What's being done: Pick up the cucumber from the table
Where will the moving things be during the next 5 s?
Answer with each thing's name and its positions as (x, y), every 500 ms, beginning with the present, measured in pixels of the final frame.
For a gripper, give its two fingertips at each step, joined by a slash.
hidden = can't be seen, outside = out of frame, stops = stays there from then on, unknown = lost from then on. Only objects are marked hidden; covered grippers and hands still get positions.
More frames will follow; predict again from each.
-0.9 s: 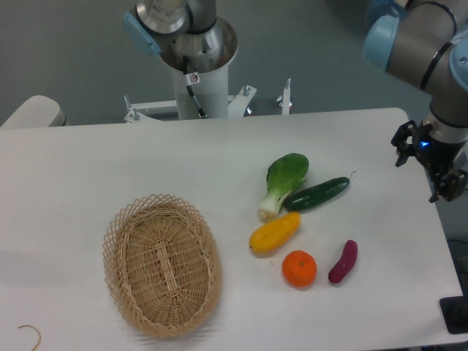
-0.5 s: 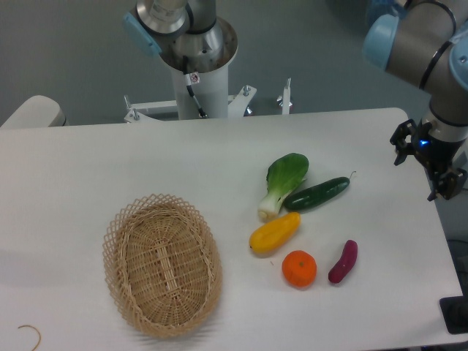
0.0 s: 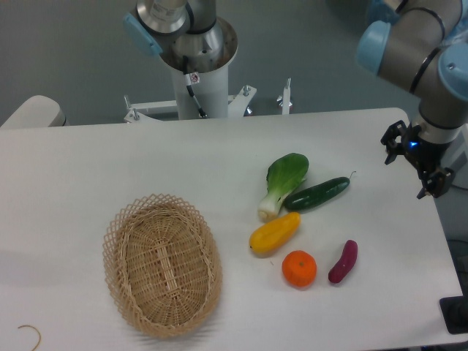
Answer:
dark green cucumber: (317, 194) (317, 194) (317, 194) (317, 194) (317, 194) (317, 194) (317, 194) (317, 195) (326, 201) (336, 205) (337, 207)
gripper: (420, 194)/(390, 162) (404, 197)/(375, 169) (379, 199)/(350, 174) (357, 197)/(330, 173) (343, 197)/(317, 173) (339, 203)/(313, 178) (340, 204)/(315, 180) (340, 203)/(320, 185) (336, 200)/(328, 192) (356, 200)/(348, 192) (363, 204)/(353, 195)

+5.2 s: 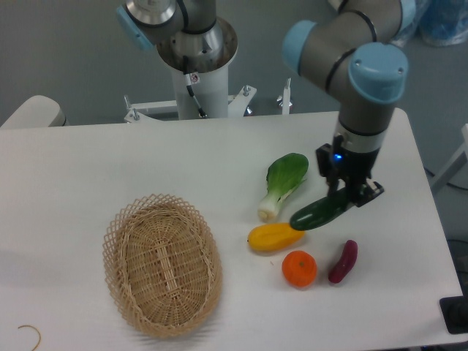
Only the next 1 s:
dark green cucumber: (325, 209) (283, 220) (272, 224)
gripper: (348, 205)/(338, 196) (297, 214)/(286, 206) (290, 217)/(279, 209)

